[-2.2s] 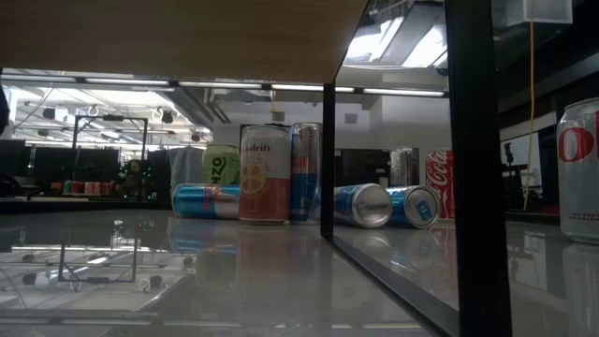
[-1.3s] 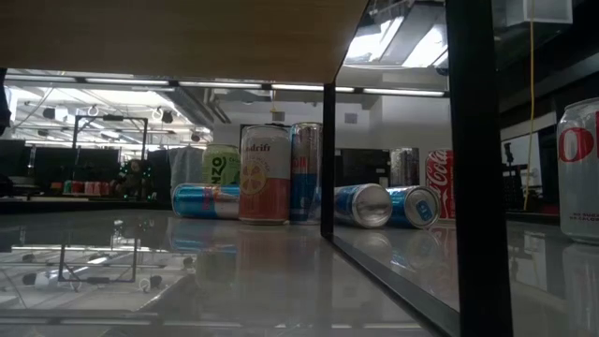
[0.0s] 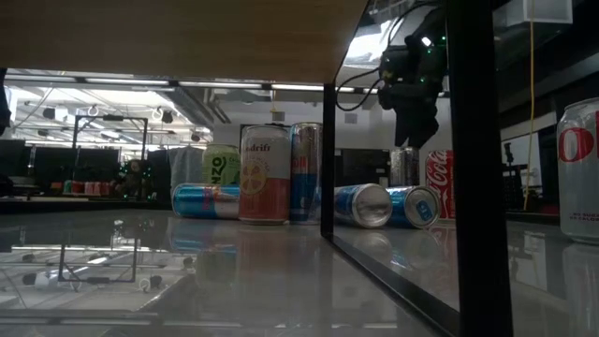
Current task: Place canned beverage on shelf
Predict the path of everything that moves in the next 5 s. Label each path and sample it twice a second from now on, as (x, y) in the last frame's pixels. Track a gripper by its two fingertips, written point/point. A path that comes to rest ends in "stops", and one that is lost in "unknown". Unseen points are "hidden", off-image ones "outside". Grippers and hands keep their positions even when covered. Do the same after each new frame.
slim blue and silver can: (404, 183) (404, 183) (404, 183) (383, 121) hidden hidden hidden hidden hidden hidden hidden
black robot gripper: (398, 146)/(414, 152) (400, 159)/(416, 161) (403, 166)/(415, 166) (388, 105)/(394, 103) outside outside outside outside outside outside outside

